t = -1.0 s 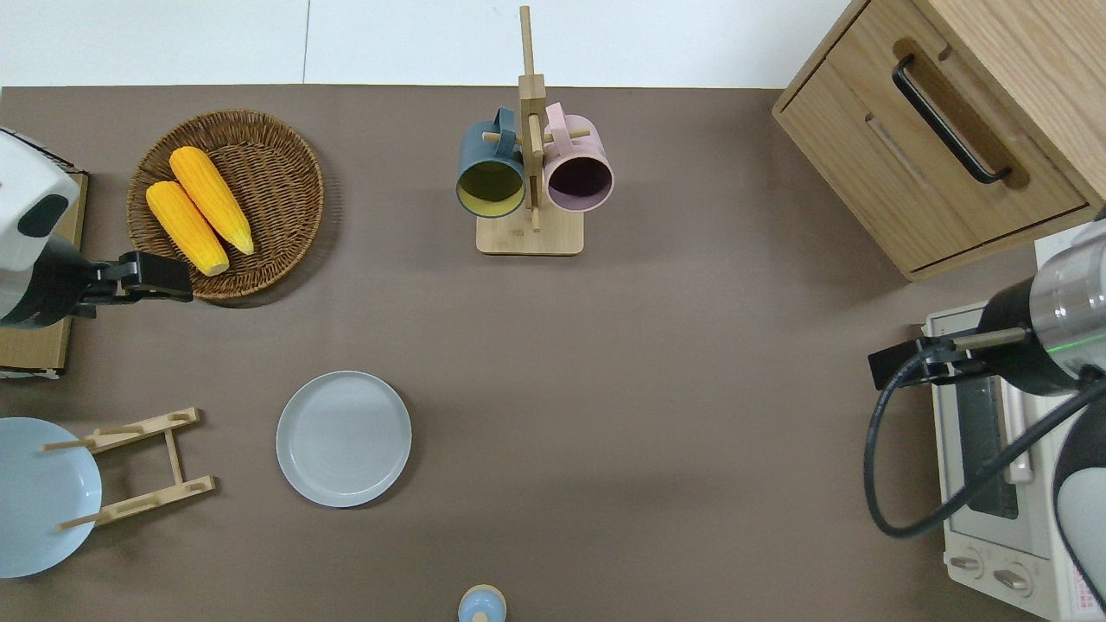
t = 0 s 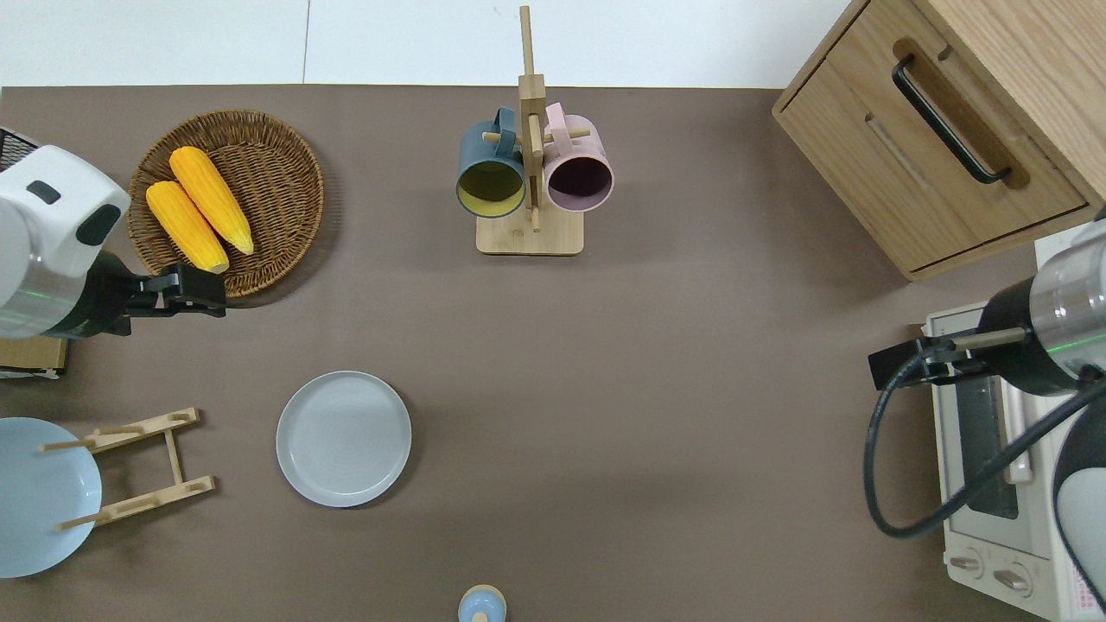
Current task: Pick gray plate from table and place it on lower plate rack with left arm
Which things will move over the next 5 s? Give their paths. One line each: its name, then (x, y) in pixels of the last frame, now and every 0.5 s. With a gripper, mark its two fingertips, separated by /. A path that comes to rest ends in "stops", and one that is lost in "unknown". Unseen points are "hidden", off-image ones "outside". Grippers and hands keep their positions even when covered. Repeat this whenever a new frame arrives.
gray plate: (344, 439) (344, 439) (344, 439) (344, 439) (344, 439) (344, 439) (343, 427) (318, 404) (228, 417) (120, 446) (83, 465)
robot's left gripper: (219, 309)/(132, 327) (254, 336)/(175, 352) (279, 381)/(208, 395) (298, 438)/(231, 451) (305, 447)/(253, 457) (296, 450)/(274, 455) (287, 449)/(284, 450) (253, 412)/(250, 413) (154, 430)/(152, 430) (28, 453)/(24, 453) outside

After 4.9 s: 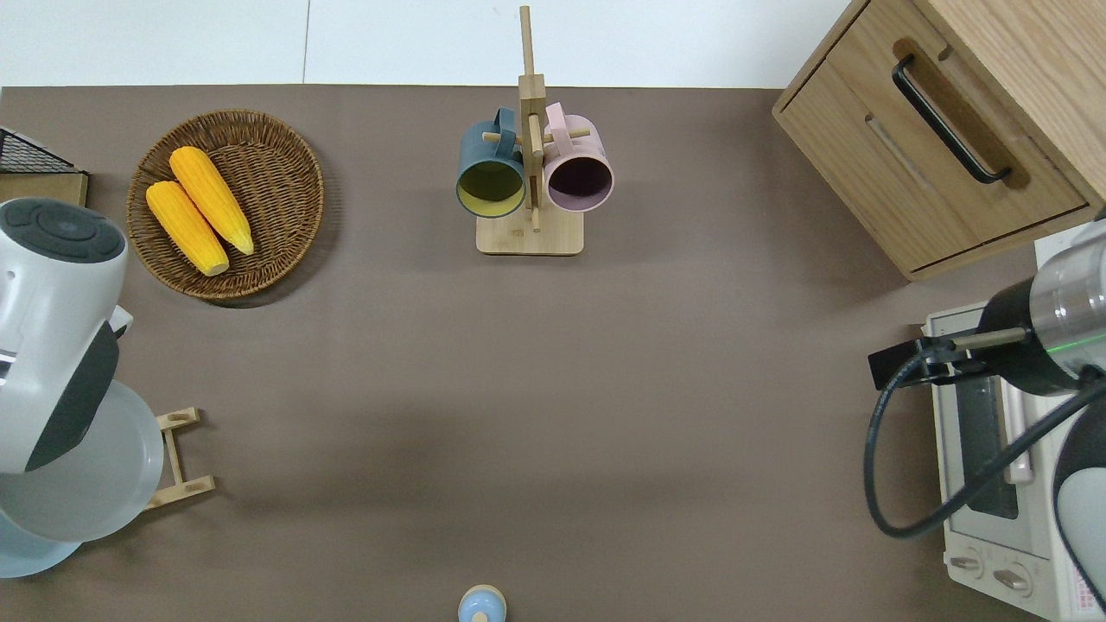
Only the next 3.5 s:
gray plate: (74, 460) (105, 481) (119, 480) (122, 466) stops
robot's left gripper: outside (28, 494)/(25, 494) (50, 496)/(21, 501) (98, 476)/(15, 493) (213, 401)/(126, 428) (256, 362)/(176, 393) (274, 342)/(187, 358) (221, 332)/(129, 331)

